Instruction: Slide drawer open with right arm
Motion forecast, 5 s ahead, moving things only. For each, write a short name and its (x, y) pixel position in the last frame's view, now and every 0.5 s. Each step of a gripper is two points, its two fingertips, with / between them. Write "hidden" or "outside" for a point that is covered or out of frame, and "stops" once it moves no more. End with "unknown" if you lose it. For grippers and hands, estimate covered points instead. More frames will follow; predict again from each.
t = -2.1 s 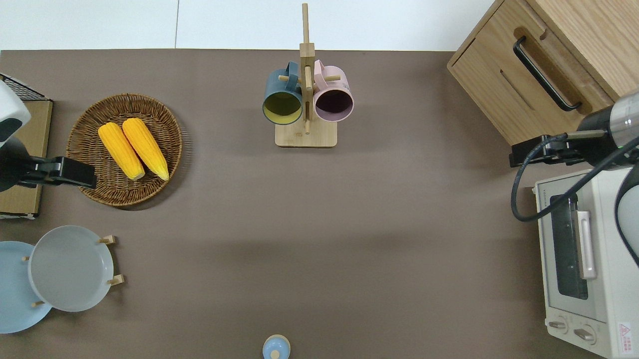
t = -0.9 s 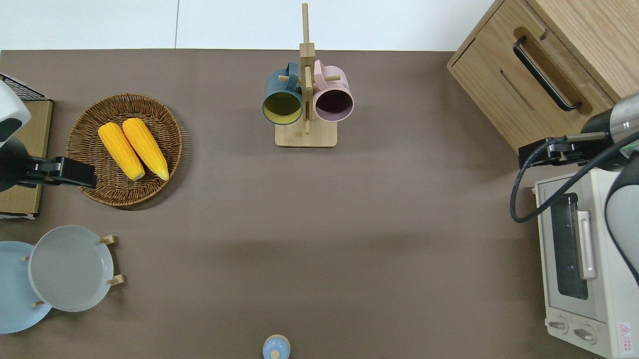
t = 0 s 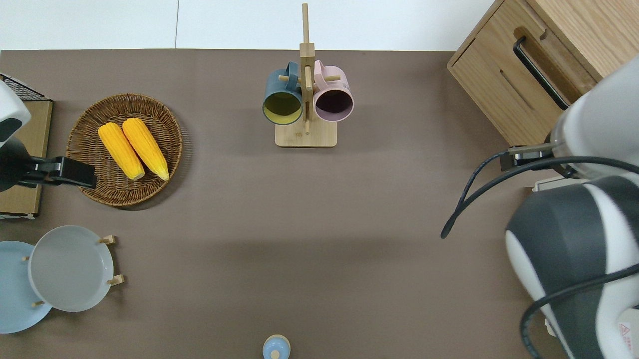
right gripper: (503, 157)/(503, 168) (541, 151)/(543, 161) (567, 125)/(570, 134) (554, 113)/(557, 120) (545, 100)/(548, 105) (558, 81)/(561, 86) (557, 72)/(560, 77) (558, 67)/(561, 72) (550, 66)/(553, 71) (543, 66)/(547, 71) (536, 71)/(540, 76)

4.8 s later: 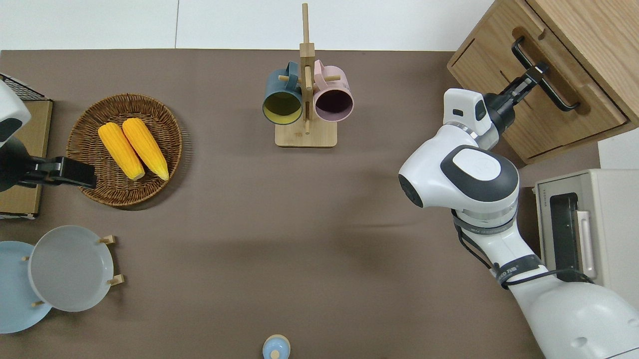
wooden drawer with black handle: (600, 39) (587, 48) (567, 62) (546, 78) (527, 93) (511, 105) (508, 108) stops
small green packet: hidden (563, 81) (545, 94) (523, 110) (502, 126) (485, 139) (482, 142) stops
right gripper: (542, 67)/(546, 72) (527, 77)/(531, 82) (506, 92)/(510, 97) (483, 110)/(487, 114) (461, 127)/(465, 132) (443, 141)/(447, 146) (440, 144)/(444, 150) (436, 146)/(440, 152) (435, 147)/(439, 153) (425, 155)/(428, 161) (415, 168)/(417, 177)

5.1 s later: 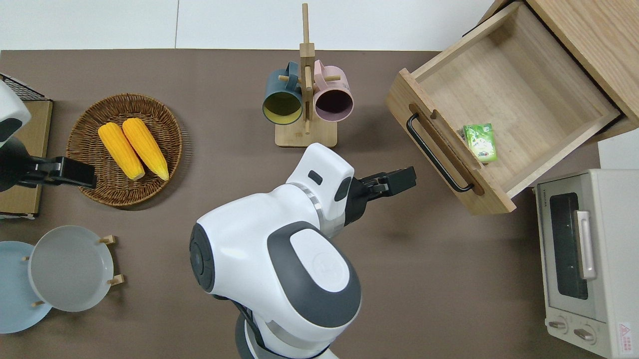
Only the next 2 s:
right gripper: (412, 172)/(414, 182) (405, 171)/(405, 182) (466, 169)/(466, 180) (522, 172)/(522, 184) (535, 176)/(535, 186)

